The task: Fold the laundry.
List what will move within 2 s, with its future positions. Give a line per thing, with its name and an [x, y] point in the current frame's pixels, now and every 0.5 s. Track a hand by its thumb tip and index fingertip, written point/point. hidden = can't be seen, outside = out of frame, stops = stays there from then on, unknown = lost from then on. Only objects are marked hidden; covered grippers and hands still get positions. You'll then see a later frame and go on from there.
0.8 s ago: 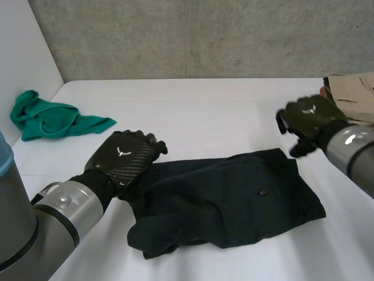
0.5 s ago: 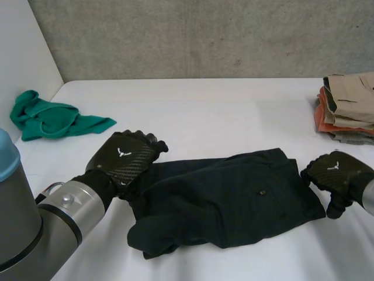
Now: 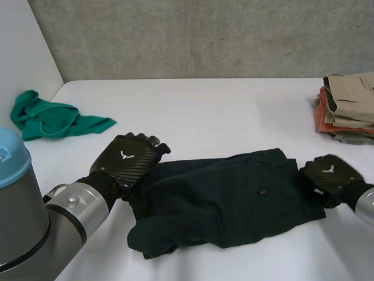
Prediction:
dark green shorts: [222, 201] [222, 201] [206, 205] [190, 209] [174, 214]
left robot hand: [139, 196]/[169, 150] [134, 194]/[167, 145] [121, 185]/[146, 131] [108, 175]/[126, 117] [95, 166]/[105, 102]
right robot hand: [326, 205]/[303, 183] [323, 197]/[303, 167] [270, 210]/[239, 171] [216, 223]/[174, 175] [162, 236]/[110, 179]

